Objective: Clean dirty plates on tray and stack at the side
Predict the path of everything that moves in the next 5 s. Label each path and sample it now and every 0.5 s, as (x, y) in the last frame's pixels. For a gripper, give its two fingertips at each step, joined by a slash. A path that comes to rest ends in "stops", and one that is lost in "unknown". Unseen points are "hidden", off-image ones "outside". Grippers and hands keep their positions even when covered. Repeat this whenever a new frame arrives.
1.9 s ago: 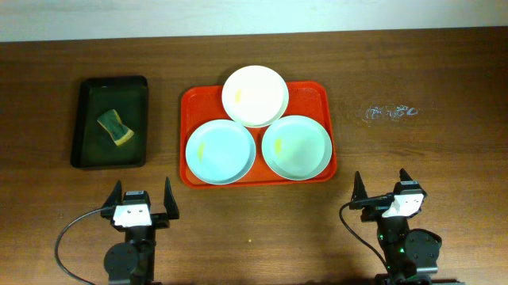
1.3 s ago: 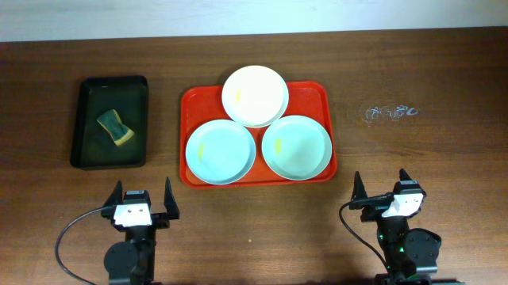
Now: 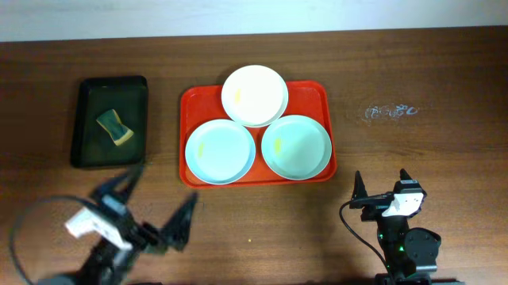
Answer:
yellow-green sponge: (115, 127) (115, 128) (116, 129) (116, 130) (118, 130) (118, 132) (121, 120) (126, 99) (130, 77) (206, 138) (225, 154)
robot's left gripper: (147, 162)/(194, 193) (71, 112)/(108, 90) (102, 123)/(117, 113) (95, 134)/(124, 114) (102, 136)/(128, 117) (122, 134)/(124, 133) (104, 148)/(131, 126) (101, 121)/(101, 121) (97, 86)/(97, 86) (224, 151)/(227, 151) (165, 161)/(205, 154)

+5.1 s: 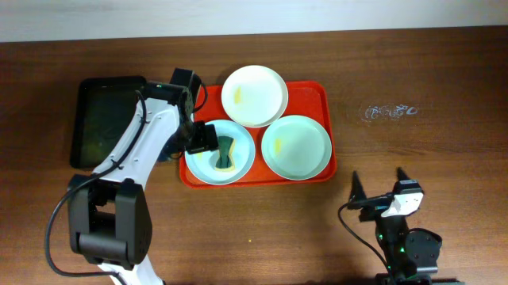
yellow-green sponge: (225, 154) (225, 154) (225, 154) (225, 155) (226, 155) (227, 156) (224, 155) (208, 146) (199, 152) (203, 164) (181, 156)
light blue plate: (221, 152) (221, 152) (221, 152) (221, 152) (222, 152) (223, 152) (222, 152) (218, 153) (218, 153) (219, 153) (227, 142)
robot's left gripper: (171, 160)/(209, 153) (188, 151)/(225, 143) (179, 149)/(216, 140) (178, 151)/(215, 142) (212, 152)/(236, 148) (221, 153)/(233, 150) (224, 152)/(224, 152) (218, 135)/(218, 135) (191, 140)/(191, 140) (198, 158)/(198, 158) (180, 133)/(180, 133)
robot's right gripper: (356, 171)/(398, 168) (338, 115)/(374, 116) (246, 137)/(262, 132) (246, 143)/(257, 139) (253, 141)/(254, 141) (253, 141)/(254, 141) (253, 141)/(253, 141) (250, 143)/(250, 143) (250, 143)/(250, 143) (250, 142)/(250, 142) (254, 144)/(254, 144)

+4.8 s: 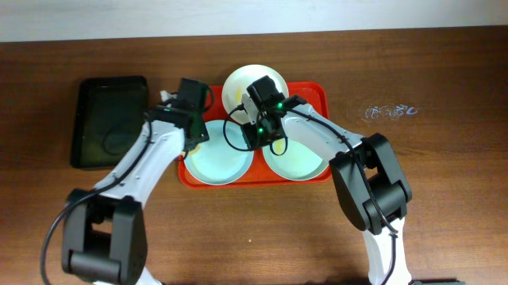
yellow-green sponge: (193, 144) (163, 174) (138, 172) (140, 174) (141, 175) (142, 174) (141, 165) (140, 155) (130, 148) (121, 147) (140, 135)
light blue plate: (218, 153) (239, 125) (242, 101) (316, 97) (371, 99) (367, 102) stops
white plate: (255, 95) (255, 95) (255, 95) (255, 95) (255, 95) (255, 95) (243, 112) (227, 134) (218, 148) (218, 147) (217, 144)
robot's left gripper: (184, 138)/(184, 138) (157, 169)/(157, 169) (132, 167)/(132, 167) (137, 170)/(137, 170) (137, 170)/(137, 170) (138, 169)/(138, 169) (138, 169)/(138, 169) (137, 167)/(137, 167) (123, 127)/(123, 127) (111, 139)/(113, 138) (124, 139)/(124, 139)
robot's right gripper: (250, 142)/(250, 142) (259, 102)/(259, 102) (242, 88)/(242, 88) (294, 86)/(294, 86) (403, 100)/(410, 103) (296, 70)/(323, 68) (281, 99)/(282, 99) (243, 140)/(254, 137) (242, 143)/(252, 141) (245, 136)/(257, 133) (250, 133)/(250, 133)

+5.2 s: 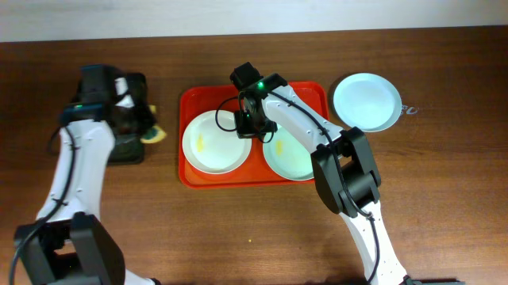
yellow-green sponge: (152, 127) (209, 139) (201, 143) (189, 144) (176, 148) (143, 142) (131, 148) stops
white plate: (217, 142) (217, 142) (215, 144) (212, 145) (214, 146) (229, 129) (247, 103) (250, 106) (284, 117) (380, 93) (373, 97)
robot's left gripper: (143, 123)/(143, 123) (209, 129)/(209, 129) (194, 144)/(194, 144) (211, 139)/(211, 139) (181, 147)/(181, 147) (125, 138)/(125, 138) stops
robot's right gripper: (250, 137)/(250, 137) (250, 139)/(250, 139) (247, 140)/(249, 139) (244, 141)/(246, 140) (244, 141)/(246, 140) (264, 103)/(265, 103) (252, 80)/(252, 80) (250, 88)/(250, 87) (296, 97)/(296, 97) (403, 108)/(406, 110) (414, 79)/(459, 93)

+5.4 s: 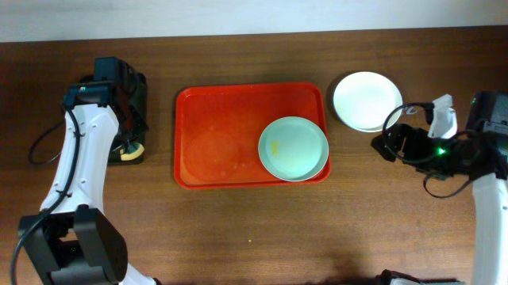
yellow-green sponge: (131, 148) (131, 147) (171, 140) (181, 139) (181, 139) (181, 139) (181, 139) (179, 136) (172, 132) (149, 133) (126, 133)
light green plate: (293, 149) (293, 149) (293, 149) (293, 149) (293, 149) (293, 149) (281, 148) (264, 148) (250, 148) (245, 148) (241, 149)
robot's left gripper: (124, 141)/(124, 141) (123, 141)/(123, 141) (180, 128)/(180, 128) (179, 129)/(179, 129) (179, 128)/(179, 128) (179, 128)/(179, 128) (179, 129)/(179, 129) (179, 128)/(179, 128) (165, 112)/(165, 112) (101, 120)/(103, 118) (102, 128)/(116, 117)
robot's right gripper: (373, 138)/(408, 152) (280, 156)/(315, 151) (279, 140)/(314, 133) (308, 148)/(340, 148) (300, 155)/(330, 156) (303, 150)/(330, 151) (303, 153)/(325, 153) (294, 146)/(315, 148) (276, 149)/(279, 149) (270, 145)/(271, 145) (269, 145)/(271, 145)

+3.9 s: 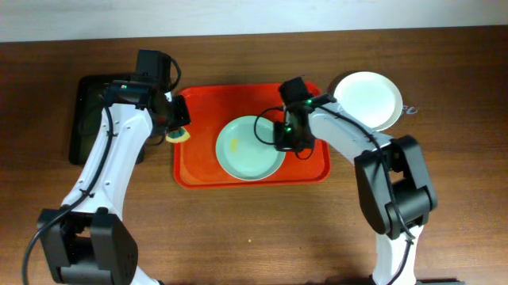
yellow-green sponge: (177, 132) (154, 133) (131, 133) (112, 132) (111, 115) (179, 122) (220, 143) (232, 148) (215, 139) (208, 150) (154, 135)
light green plate: (251, 148) (246, 148) (242, 149) (238, 149) (237, 149) (235, 149) (234, 150) (234, 150) (232, 150) stops
robot's left gripper: (175, 122)/(175, 122) (112, 117)/(112, 117) (102, 129)/(117, 117) (105, 129)/(108, 126) (107, 125)/(107, 125) (185, 120)/(185, 120) (223, 143)/(223, 143) (231, 133)/(231, 133) (198, 141)/(198, 141) (211, 158)/(211, 158) (158, 117)/(158, 117)
robot's right gripper: (281, 148)/(284, 149) (270, 146)/(271, 146) (270, 145)/(271, 145) (269, 145)/(271, 145) (269, 145)/(270, 145) (268, 146)/(268, 146) (267, 147)/(267, 147) stops

